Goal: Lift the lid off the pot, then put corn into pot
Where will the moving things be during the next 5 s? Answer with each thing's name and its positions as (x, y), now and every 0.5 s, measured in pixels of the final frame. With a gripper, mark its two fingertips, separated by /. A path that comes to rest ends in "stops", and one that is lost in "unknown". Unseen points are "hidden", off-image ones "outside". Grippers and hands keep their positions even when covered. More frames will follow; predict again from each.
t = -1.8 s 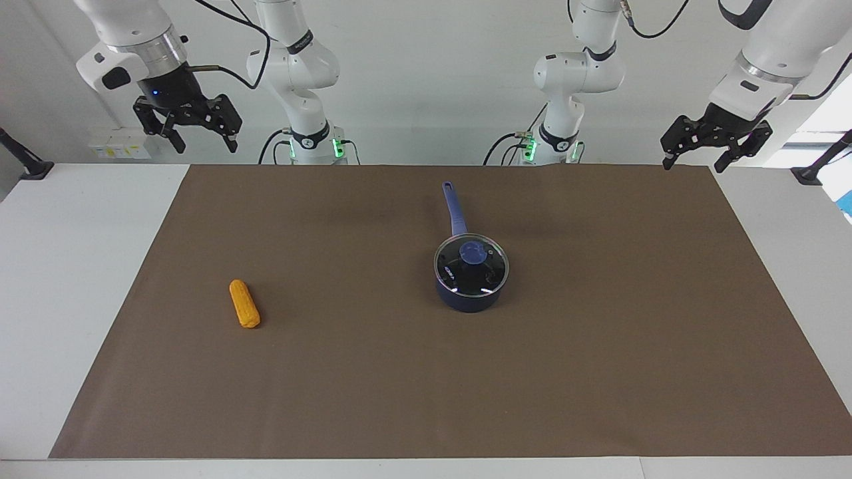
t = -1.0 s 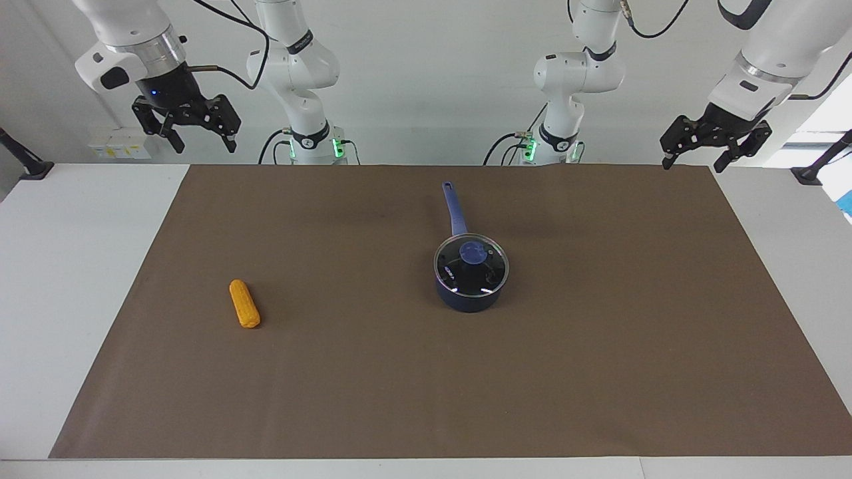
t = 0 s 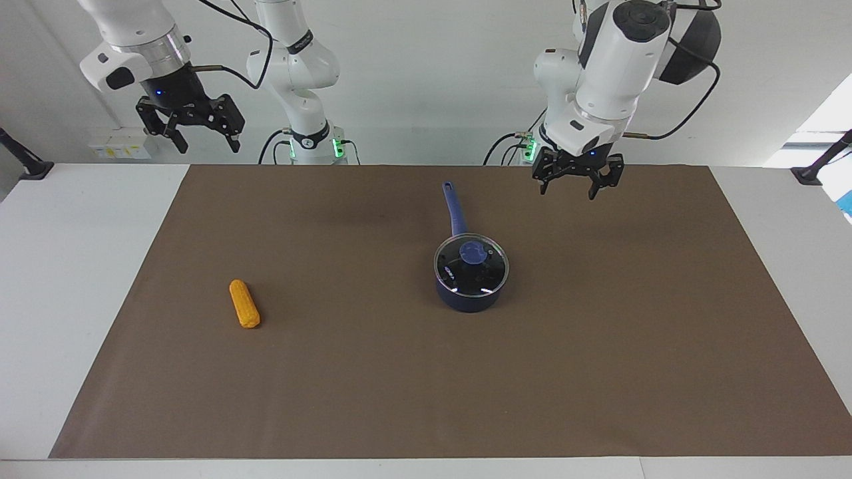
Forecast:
glass lid with blue knob: (471, 263) (471, 263) (471, 263) (471, 263) (472, 263) (473, 264) (474, 264) (504, 263) (595, 266) (640, 272) (630, 277)
yellow corn cob: (245, 303) (245, 303) (245, 303) (245, 303) (245, 303) (245, 303) (245, 303) (245, 304) (245, 306) (245, 306) (264, 285)
robot's left gripper: (546, 191)/(591, 196) (495, 224)/(537, 226) (457, 253)/(495, 251) (458, 255)/(495, 253) (460, 256)/(492, 254) (460, 257)/(489, 254) (461, 257)/(486, 253) (516, 241)/(543, 239) (590, 255)/(617, 254) (643, 263)/(670, 265) (622, 269)/(646, 271)
robot's right gripper: (186, 149)/(234, 149) (185, 149)/(234, 149) (184, 170)/(233, 169) (199, 232)/(246, 224) (228, 292)/(268, 274) (229, 309)/(265, 288) (223, 315)/(259, 294) (228, 314)/(258, 296) (237, 313)/(255, 302) (239, 313)/(253, 304) (257, 289)/(272, 283)

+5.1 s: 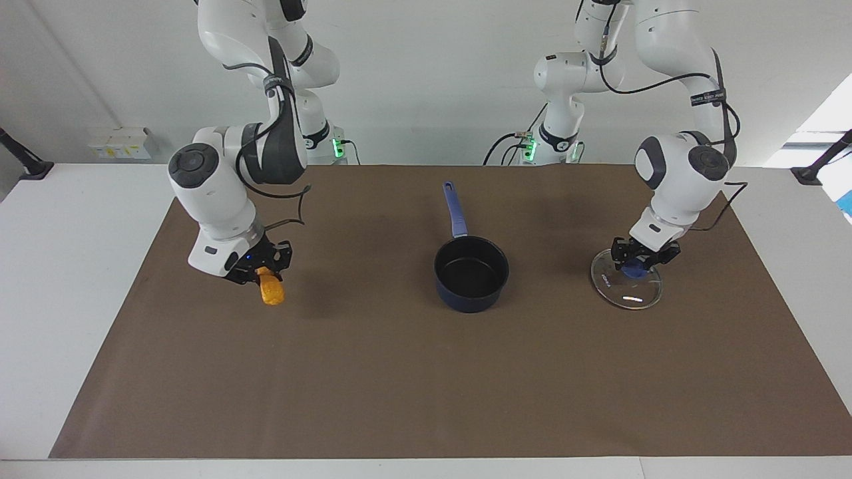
yellow corn cob: (268, 282) (313, 266) (381, 251) (411, 249) (461, 267) (467, 272) (466, 275) stops
robot's left gripper: (620, 269)/(645, 270) (628, 259)/(667, 262) (647, 244)/(691, 248) (648, 215)/(694, 217) (652, 194)/(700, 196) (651, 194)/(699, 196) (651, 194)/(699, 196) (651, 194)/(699, 196) (665, 194)/(712, 195) stops
robot's right gripper: (262, 285)/(277, 279) (307, 266)/(323, 263) (372, 250)/(388, 248) (436, 254)/(452, 254) (459, 270)/(475, 269) (461, 271)/(476, 271) (461, 273)/(477, 273) (448, 273)/(485, 272) (379, 245)/(423, 243) (295, 214)/(343, 214) (234, 162)/(281, 164)

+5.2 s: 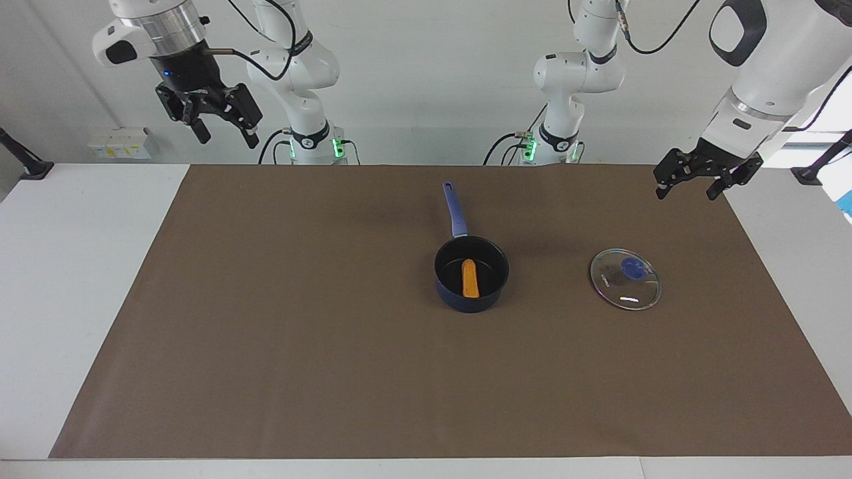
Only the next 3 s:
robot's right gripper: (209, 141)/(255, 146) (169, 146)/(216, 148) (171, 149)/(218, 151) (175, 151)/(224, 152) (175, 150)/(223, 152) (185, 144)/(232, 148) (184, 144)/(231, 148)

